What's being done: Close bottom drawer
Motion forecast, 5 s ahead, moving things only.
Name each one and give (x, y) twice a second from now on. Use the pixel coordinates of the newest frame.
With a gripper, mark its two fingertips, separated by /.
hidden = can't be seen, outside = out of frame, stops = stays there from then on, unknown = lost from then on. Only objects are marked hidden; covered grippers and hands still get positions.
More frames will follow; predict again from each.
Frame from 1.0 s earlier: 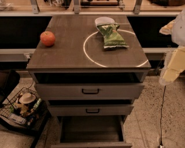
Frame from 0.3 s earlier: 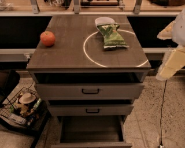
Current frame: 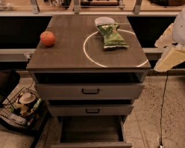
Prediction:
robot gripper: (156, 45)/(156, 69) (155, 54)/(155, 60) (155, 58)/(155, 61) (152, 80)/(152, 83) (149, 101)/(149, 104) (146, 118)/(146, 120) (143, 124)/(143, 126) (140, 133)/(141, 136) (138, 140)/(139, 142) (136, 143)/(136, 146) outside

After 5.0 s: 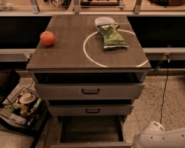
gray drawer with black handle: (92, 132) (92, 132) (92, 132) (92, 132) (92, 132) (92, 132) (92, 132) (92, 131) (91, 129) (91, 125) (91, 123)
robot gripper: outside outside outside outside outside outside outside outside (107, 143)/(108, 145) (105, 136)/(105, 138) (103, 131)/(103, 134)

